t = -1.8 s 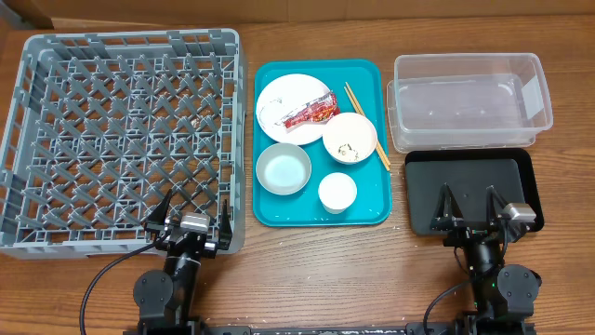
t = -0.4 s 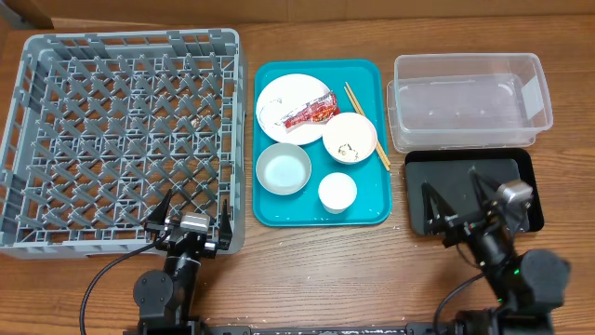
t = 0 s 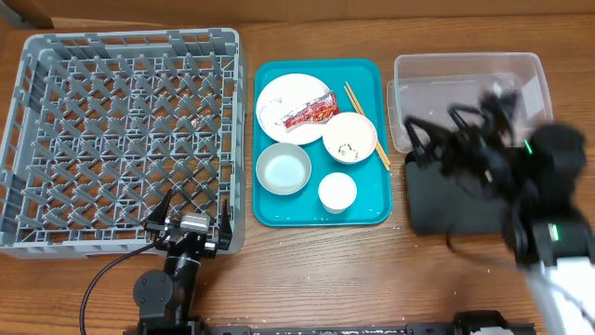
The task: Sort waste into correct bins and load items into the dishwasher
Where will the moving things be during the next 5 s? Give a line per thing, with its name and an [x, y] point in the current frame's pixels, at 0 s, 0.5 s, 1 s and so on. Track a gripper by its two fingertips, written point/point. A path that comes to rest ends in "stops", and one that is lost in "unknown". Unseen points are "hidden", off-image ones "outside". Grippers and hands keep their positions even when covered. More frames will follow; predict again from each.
red foil wrapper: [311, 112] [311, 112] [309, 111] [305, 110] [301, 109] [339, 98] [425, 79] [448, 102] stops
robot's right gripper: [401, 115]/[442, 102] [282, 75]/[321, 63] [280, 103]/[315, 94] [274, 122]/[303, 111] [289, 114]/[294, 113] [297, 105]/[298, 105] [432, 42]/[432, 42] [421, 57]/[454, 74] [281, 73]/[319, 68] [268, 108]/[296, 101] [283, 112]/[287, 111]

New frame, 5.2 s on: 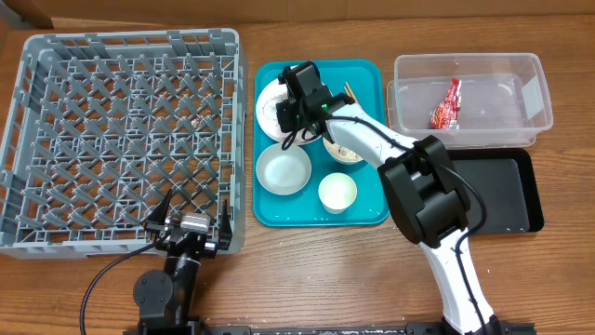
crumpled white napkin: [278, 105] [300, 78] [403, 68] [430, 111] [431, 112] [431, 112] [431, 112] [431, 112] hidden [431, 112] [431, 112]
robot's left gripper: [172, 191]/[223, 201] [173, 191]/[223, 201] [173, 191]/[223, 201] [173, 191]/[223, 201] [173, 191]/[223, 201] [173, 191]/[223, 201] [172, 191]/[223, 201] [180, 194]/[229, 202] [188, 150]/[234, 156] [218, 136]/[252, 134] [188, 133]/[223, 119]
robot's right gripper: [286, 113]/[287, 113] [319, 76]/[319, 76] [437, 73]/[437, 73] [417, 83]/[446, 97] [338, 103]/[373, 108] [313, 127]/[345, 129] [314, 151]/[345, 151] [326, 147]/[359, 150] [324, 127]/[355, 130] [333, 117]/[362, 114] [329, 131]/[347, 125]

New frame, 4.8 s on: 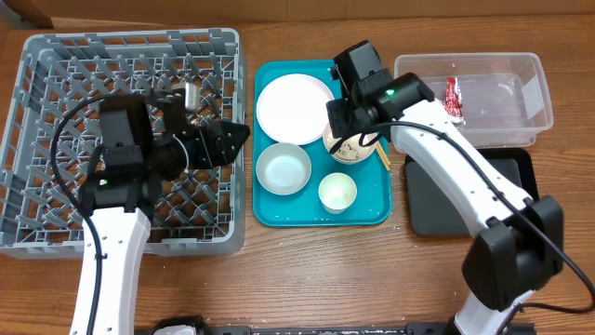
pale pink bowl: [350, 138] [350, 138] [350, 136] [351, 123] [402, 125] [419, 147] [436, 169] [448, 175] [463, 175] [465, 173] [446, 155]
pair of wooden chopsticks: [367, 127] [367, 127] [367, 127] [366, 128] [355, 129] stops
rice with brown food scrap: [349, 147] [349, 147] [349, 146] [351, 131] [402, 134] [424, 160] [447, 186] [452, 201] stops
robot's left gripper: [214, 132]/[244, 128] [171, 137]/[208, 118] [163, 142]/[201, 121] stops
robot's right gripper: [333, 122]/[353, 117] [323, 149]/[337, 142] [329, 148]/[330, 148] [327, 129]/[328, 129] [371, 121]/[372, 121] [417, 150]/[418, 150] [436, 171]/[436, 171] [450, 170]/[450, 170] [476, 168]/[476, 169] [483, 167]/[483, 167] [463, 153]/[463, 153]

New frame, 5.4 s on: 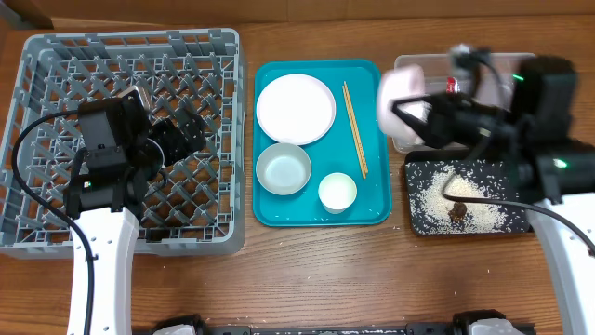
pale pink bowl: [401, 100] [343, 118] [343, 144] [341, 150] stops
white cup: [337, 193] [337, 193] [337, 193] [337, 193] [337, 193] [337, 193] [338, 192] [338, 191] [338, 190] [329, 131] [308, 104]
robot's left gripper: [162, 142]/[200, 121] [162, 143]/[201, 121] [162, 143]/[200, 121] [172, 135]/[202, 122] [253, 154]/[280, 154] [283, 149]/[316, 154] [295, 164]/[322, 167] [274, 154]/[303, 154] [268, 151]/[297, 147] [288, 134]/[308, 124] [301, 110]/[302, 98]
robot's right gripper: [393, 104]/[393, 104] [321, 121]/[322, 121] [317, 144]/[320, 144] [316, 132]/[334, 131] [379, 85]/[409, 89] [379, 90]/[414, 94] [371, 118]/[402, 123] [351, 181]/[365, 183] [356, 191]/[357, 191] [349, 125]/[350, 125] [320, 106]/[320, 106]

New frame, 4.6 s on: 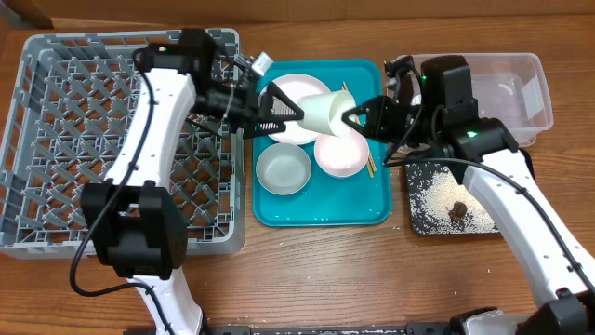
white cup: [326, 113] [304, 102] [292, 107] [289, 106] [216, 125] [181, 172] [193, 207] [204, 215] [208, 219] stops
robot's left gripper: [287, 127]/[303, 114] [301, 107]/[301, 96] [302, 109]/[302, 97] [300, 105]/[299, 97] [195, 108]/[217, 98] [163, 165]/[192, 153] [177, 201]/[206, 191] [187, 209]/[214, 199] [183, 206]/[221, 191] [174, 157]/[217, 141] [180, 138]/[223, 121]
robot's right gripper: [343, 116]/[343, 116] [319, 107]/[319, 107] [306, 114]/[306, 114] [298, 113]/[312, 119] [325, 123]/[347, 135] [340, 142]/[372, 152] [342, 143]/[375, 150] [344, 149]/[377, 155] [343, 147]/[376, 153] [331, 128]/[367, 134] [310, 126]/[352, 136]

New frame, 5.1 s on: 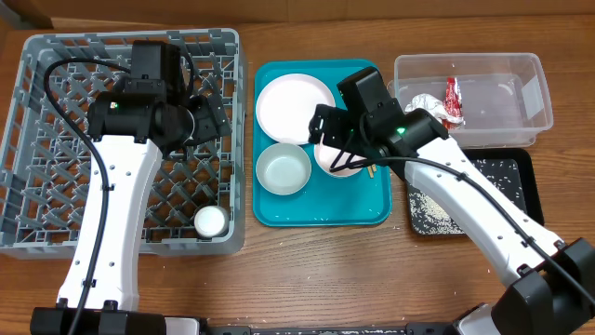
pale pink bowl: [341, 151] [341, 151] [341, 151] [341, 151] [344, 149] [348, 145] stops
grey bowl: [284, 168] [284, 168] [284, 168] [284, 168] [286, 167] [289, 164] [283, 152] [194, 53] [157, 28] [157, 42] [162, 40]
pair of wooden chopsticks: [358, 129] [358, 129] [358, 129] [358, 129] [361, 128] [367, 125] stops
white plate: [296, 109] [296, 109] [296, 109] [296, 109] [295, 106] [295, 100] stops
robot's left gripper: [180, 138]/[224, 121] [180, 138]/[224, 121] [243, 135]/[285, 141] [261, 142]/[289, 158] [267, 136]/[287, 150] [277, 149]/[277, 150] [260, 135]/[260, 135] [156, 17]/[156, 17] [148, 37]/[148, 37] [148, 47]/[148, 47] [153, 45]/[153, 45]
robot's right gripper: [312, 126]/[351, 137] [302, 146]/[329, 155] [342, 108]/[385, 125] [383, 115]/[431, 132] stops

